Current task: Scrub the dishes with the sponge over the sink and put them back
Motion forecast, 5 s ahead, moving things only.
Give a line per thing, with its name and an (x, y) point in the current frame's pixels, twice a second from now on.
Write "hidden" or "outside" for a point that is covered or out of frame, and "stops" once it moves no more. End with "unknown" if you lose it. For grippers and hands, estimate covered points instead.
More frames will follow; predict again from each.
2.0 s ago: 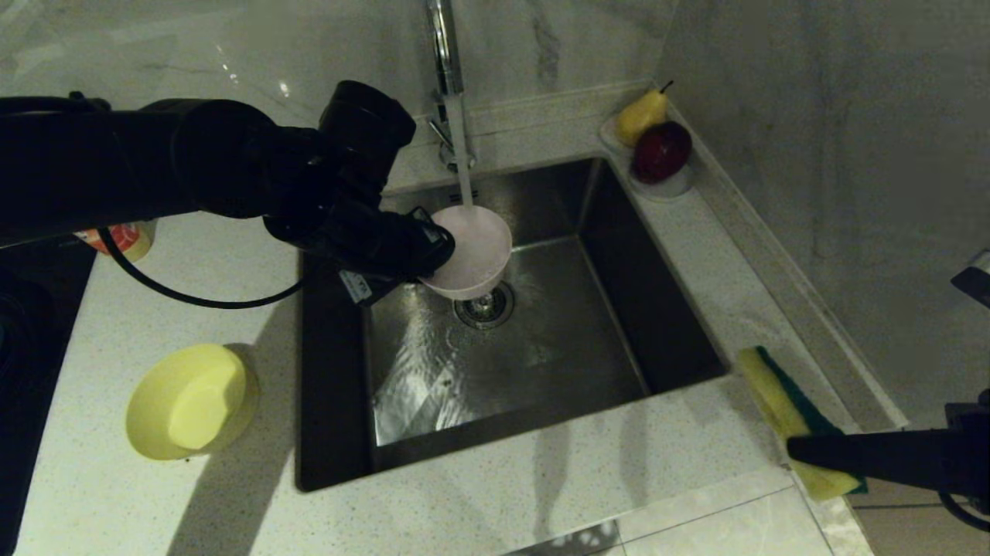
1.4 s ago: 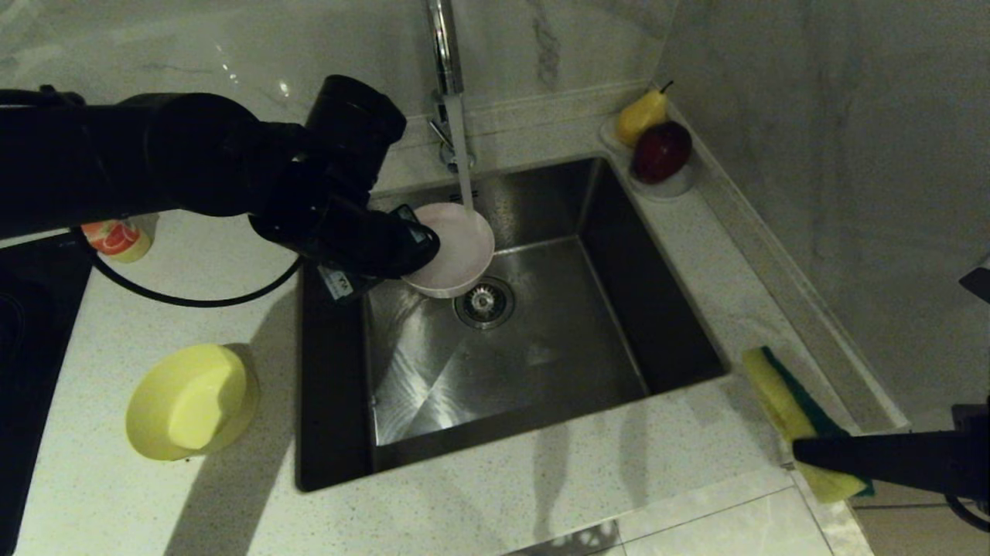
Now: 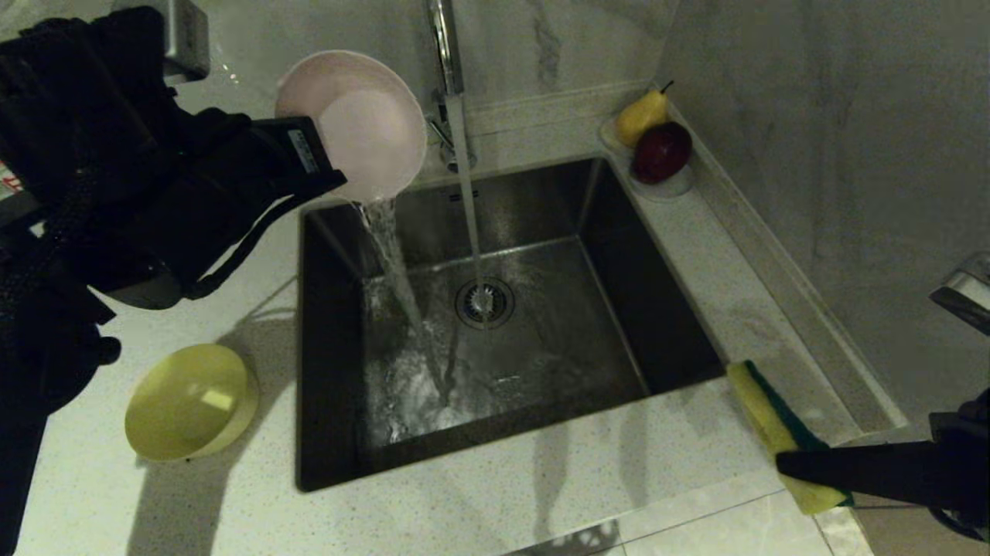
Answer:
pink bowl: (351, 127) (288, 91) (319, 151) (394, 255) (452, 301) (462, 292) (458, 297) (455, 312) (457, 322) (457, 324) (453, 314)
yellow and green sponge: (789, 437) (781, 439) (764, 426) (737, 404) (629, 373) (517, 366) (483, 364) (489, 330) (477, 310) (460, 353) (453, 372)
robot's left gripper: (275, 111) (183, 51) (240, 145) (329, 242) (380, 280) (391, 274) (386, 281) (380, 292) (387, 304) (385, 308) (381, 297)
robot's right gripper: (830, 422) (817, 425) (816, 403) (799, 379) (680, 335) (541, 329) (499, 329) (505, 294) (486, 269) (471, 310) (460, 339)

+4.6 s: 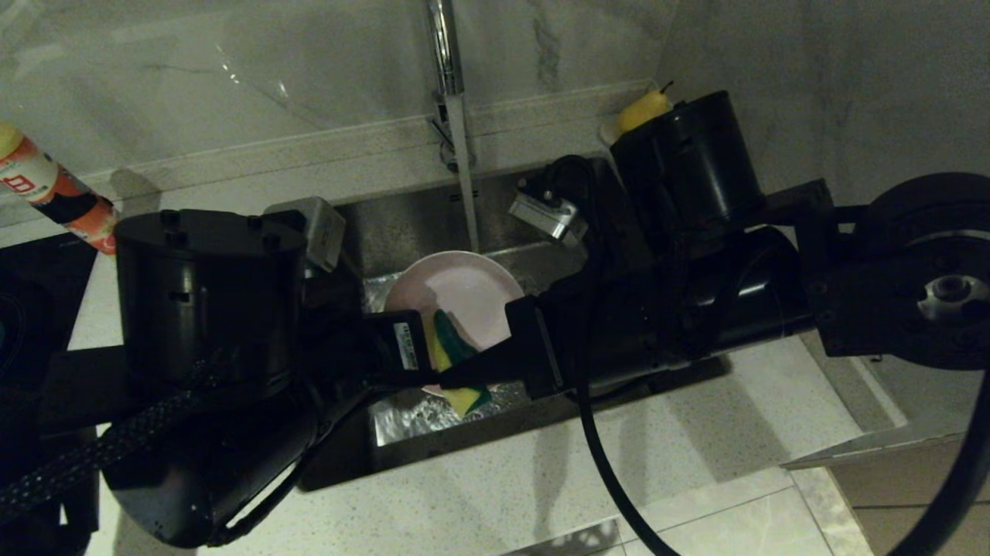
pink bowl: (456, 324) (453, 313) (449, 312) (446, 315) (443, 317) (441, 317) (440, 310) (436, 306) (433, 312) stops
yellow and green sponge: (456, 363) (458, 367) (477, 341) (484, 324) (461, 325) (444, 333) (458, 355) (477, 327) (471, 297) (441, 317) (431, 354)
robot's left gripper: (386, 306) (379, 295) (374, 294) (374, 300) (372, 308) (368, 302) (368, 293) (362, 289) (359, 298) stops
robot's right gripper: (465, 325) (465, 334) (491, 306) (504, 276) (487, 243) (449, 287) (469, 327) (499, 295) (490, 244) (435, 268) (439, 342)

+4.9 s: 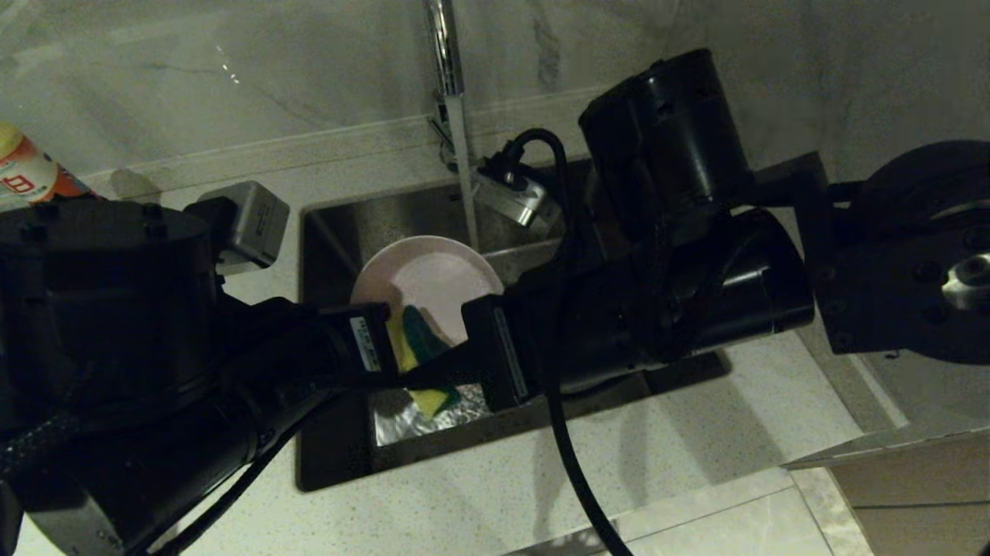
pink bowl: (428, 314) (428, 322) (427, 330) (427, 320) (429, 305) (452, 287) (463, 266) (461, 256) (443, 253) (425, 250) (401, 236)
yellow and green sponge: (422, 360) (456, 337) (490, 314) (571, 279) (646, 262) (700, 299) (703, 308) (696, 310) (694, 311) stops
robot's left gripper: (356, 298) (354, 309) (354, 314) (361, 311) (366, 303) (395, 294) (408, 272) (411, 263) (407, 265) (390, 265) (340, 237)
robot's right gripper: (430, 321) (473, 325) (516, 267) (578, 184) (695, 217) (754, 261) (757, 274) (744, 277) (747, 275) (745, 278) (732, 284)

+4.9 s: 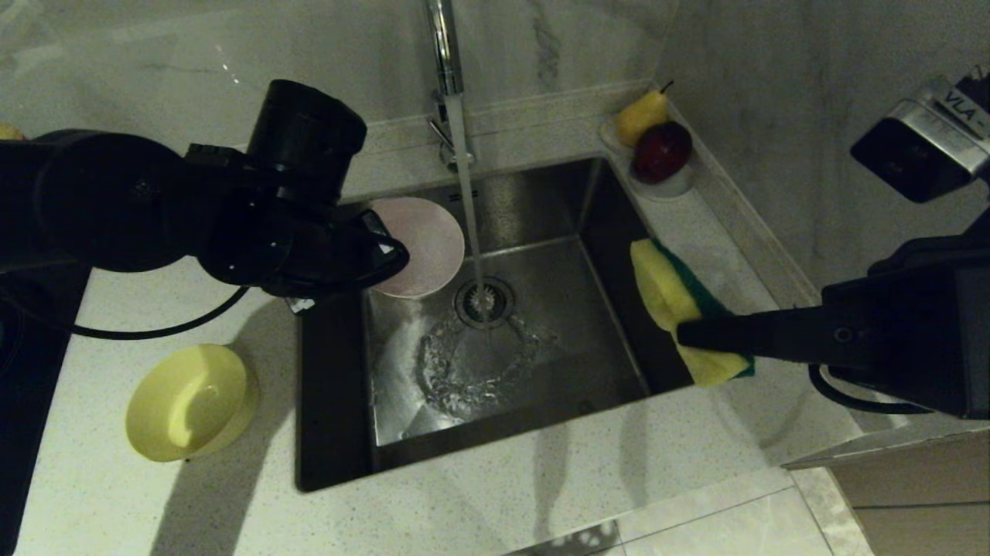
pink bowl: (411, 247) (374, 204) (342, 159) (329, 121) (313, 91) (303, 114) (277, 169) (163, 199) (93, 242) (75, 285) (84, 321)
yellow and green sponge: (691, 312) (685, 325) (688, 337) (697, 327) (702, 319) (706, 330) (725, 349) (745, 350) (756, 351) (752, 368) (753, 372)
robot's left gripper: (351, 253) (307, 207) (270, 158) (246, 93) (232, 83) (214, 85) (214, 139) (62, 205) (13, 267) outside (1, 350)
robot's right gripper: (740, 279) (729, 297) (728, 310) (744, 300) (740, 290) (742, 295) (767, 322) (787, 334) (794, 325) (788, 344) (788, 349)

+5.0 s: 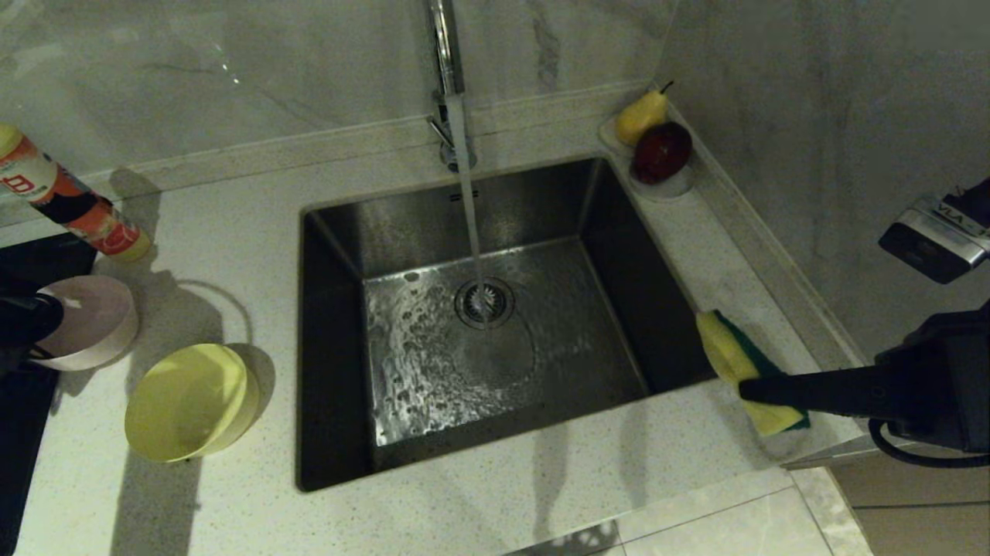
yellow and green sponge: (753, 372) (756, 378) (758, 383) (758, 388) (761, 397) (762, 406) (761, 411) (758, 413) (761, 417) stops
robot's left gripper: (1, 350) (21, 350) outside outside outside outside (3, 473) (40, 493) (60, 488) (69, 492) (78, 493)
robot's right gripper: (788, 349) (794, 353) (795, 360) (794, 365) (797, 374) (797, 387) (797, 395) (792, 394) (794, 397) stops

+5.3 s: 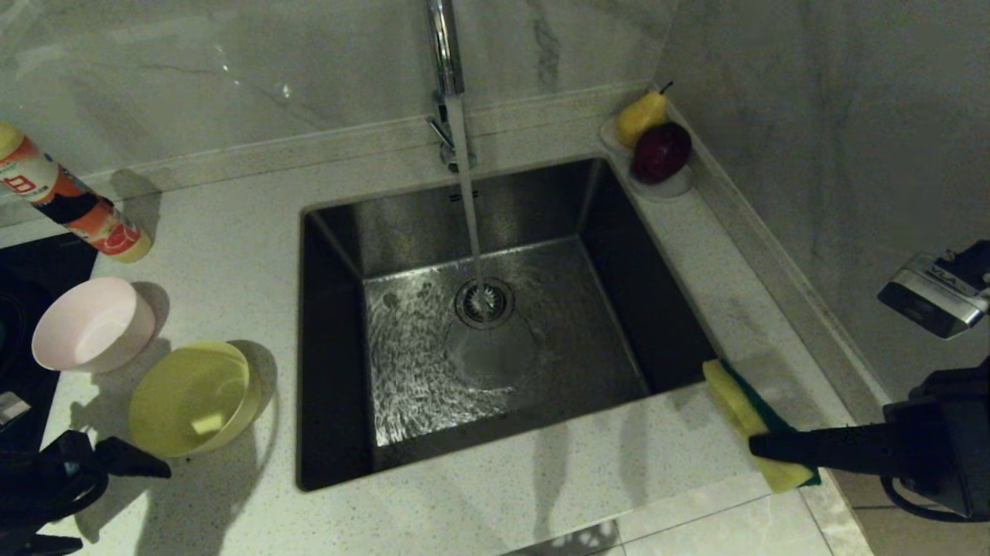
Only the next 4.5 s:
yellow and green sponge: (761, 425) (761, 420) (763, 421) (763, 420) (762, 420) (770, 422) (773, 425) (776, 425) (777, 420) (786, 413)
yellow bowl: (195, 398) (202, 384) (209, 374) (209, 373) (209, 372) (209, 372) (209, 372) (208, 371) (199, 371) (192, 365)
robot's left gripper: (79, 493) (79, 473) (64, 426) (75, 401) (96, 402) (118, 404) (127, 403) (123, 400) (116, 387) (122, 399)
robot's right gripper: (795, 406) (794, 401) (796, 404) (793, 402) (794, 400) (805, 403) (809, 406) (810, 405) (808, 407) (824, 387)

